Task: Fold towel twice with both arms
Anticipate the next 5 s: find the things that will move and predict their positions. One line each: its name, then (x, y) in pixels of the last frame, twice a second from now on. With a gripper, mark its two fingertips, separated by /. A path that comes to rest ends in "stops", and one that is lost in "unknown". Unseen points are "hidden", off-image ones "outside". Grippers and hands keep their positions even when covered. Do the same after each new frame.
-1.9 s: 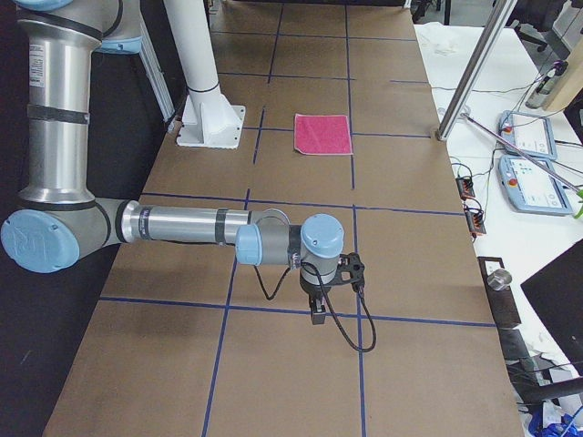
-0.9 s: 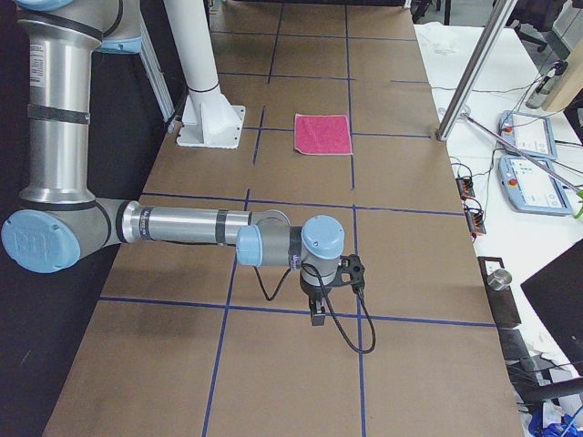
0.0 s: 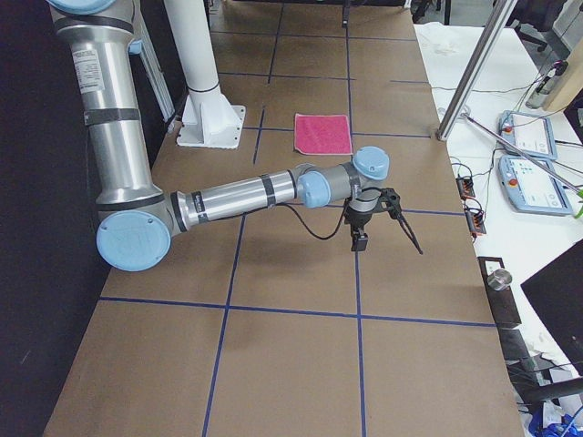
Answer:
robot's left gripper: (343, 22)/(343, 30) (340, 53)/(343, 62) (321, 81)/(328, 91) (301, 98)/(311, 108) (292, 104)/(303, 114) (292, 106)/(303, 117) (293, 108)/(304, 118) (293, 108)/(304, 119) (294, 110)/(302, 118) stops
robot's right gripper: (348, 222)/(355, 247) (350, 175)/(353, 196) (329, 143)/(324, 161) (309, 140)/(302, 155) (304, 138)/(296, 152) (306, 140)/(299, 154) (309, 140)/(302, 154) stops

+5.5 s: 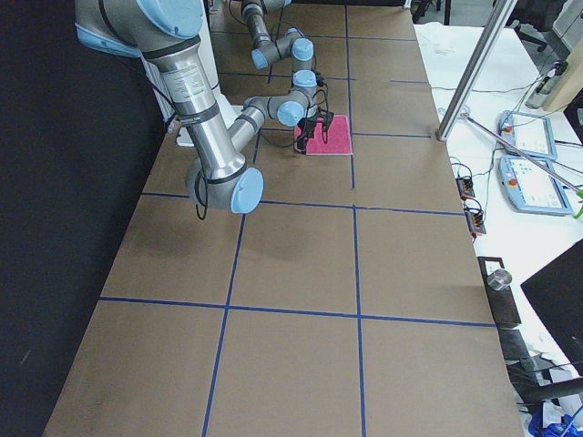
robot's right gripper: (311, 138)/(304, 152) (311, 138)/(304, 152) (310, 141)/(302, 155) (307, 146)/(299, 159) (306, 143)/(297, 157) (305, 141)/(296, 155) (305, 141)/(296, 155) (303, 146)/(297, 155) (301, 149)/(299, 152) stops

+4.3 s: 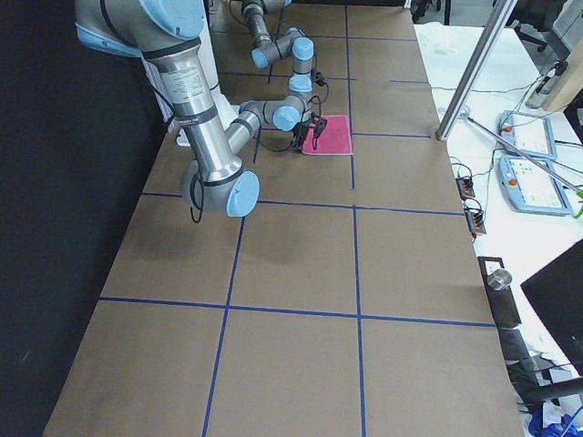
robot's left gripper: (297, 116)/(298, 116) (298, 116)/(298, 116) (301, 114)/(301, 114) (308, 111)/(309, 111) (314, 109)/(314, 109) (315, 108)/(315, 108) (312, 108)/(312, 108) (309, 107)/(309, 107) (307, 105)/(308, 105) stops
robot's right gripper: (300, 151)/(299, 151) (298, 151)/(298, 151) (301, 149)/(301, 149) (308, 148)/(308, 148) (313, 145)/(313, 145) (317, 144)/(316, 145) (315, 142)/(315, 142) (311, 140)/(311, 140) (309, 140)/(309, 140) (306, 141)/(306, 141) (302, 141)/(302, 141)

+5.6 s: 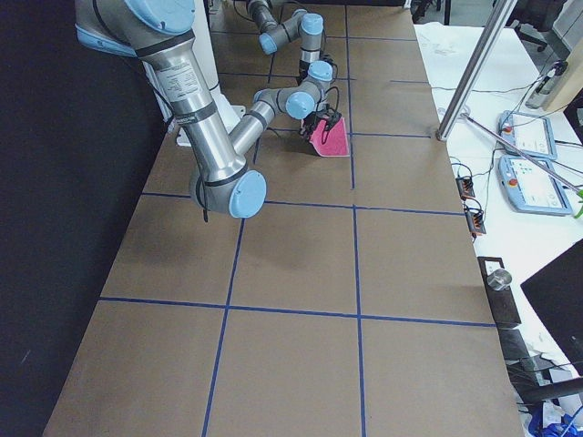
robot's left gripper: (305, 103)/(305, 103) (309, 103)/(309, 103) (313, 106)/(313, 106) (318, 109)/(318, 109) (321, 108)/(321, 109) (327, 110)/(327, 110) (332, 110)/(332, 110) (334, 112)/(334, 112) (334, 108)/(342, 111) (334, 96)/(347, 102) (328, 87)/(338, 94)
robot's right gripper: (306, 141)/(306, 141) (312, 143)/(312, 143) (314, 145)/(314, 145) (318, 144)/(318, 144) (323, 145)/(322, 145) (328, 149)/(328, 149) (334, 151)/(333, 151) (336, 152)/(335, 152) (343, 150)/(339, 155) (365, 153)/(354, 167) (369, 172)/(361, 189)

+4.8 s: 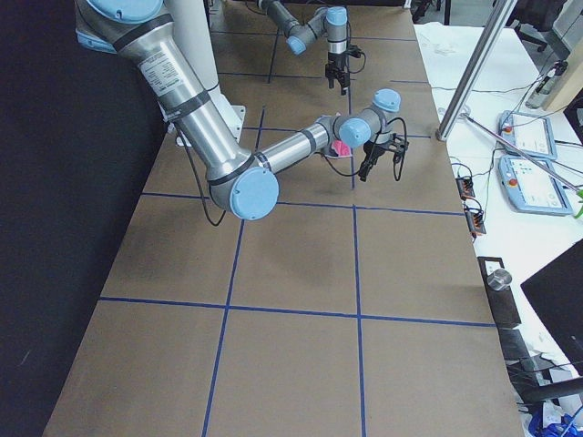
robot's left gripper: (331, 90)/(342, 96) (324, 89)/(332, 96) (318, 105)/(325, 112) (319, 112)/(323, 117) (321, 116)/(325, 120) (321, 118)/(323, 121) (320, 119)/(322, 121) (320, 120)/(321, 121) (323, 118)/(323, 118) (326, 114)/(326, 115) (329, 116)/(329, 116)
robot's right gripper: (372, 164)/(362, 179) (362, 181)/(354, 198) (357, 187)/(350, 205) stops

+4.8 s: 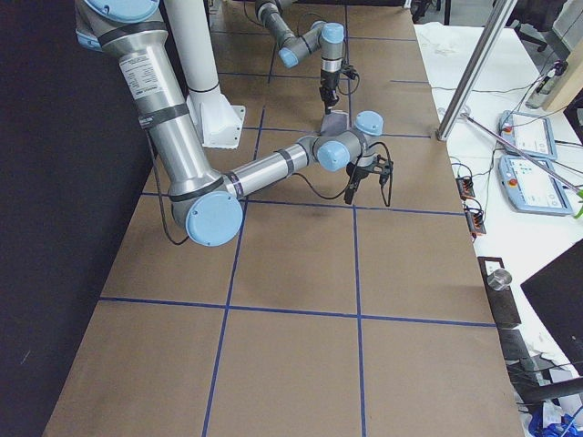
robot's left gripper: (327, 114)/(327, 114) (332, 122)/(332, 122) (330, 136)/(331, 136) (327, 142)/(327, 142) (327, 146)/(327, 146) (327, 148)/(327, 149) (326, 142)/(330, 152) (336, 115)/(340, 126) (355, 66)/(356, 76) (361, 27)/(358, 36) (345, 5)/(342, 13)
robot's right gripper: (355, 185)/(348, 203) (356, 183)/(348, 201) (354, 184)/(346, 202) (351, 183)/(344, 202) (347, 187)/(339, 206) (344, 189)/(337, 208) (344, 190)/(336, 209) (346, 186)/(340, 206) (358, 195)/(359, 217) (362, 211)/(369, 235) (340, 237)/(347, 264)

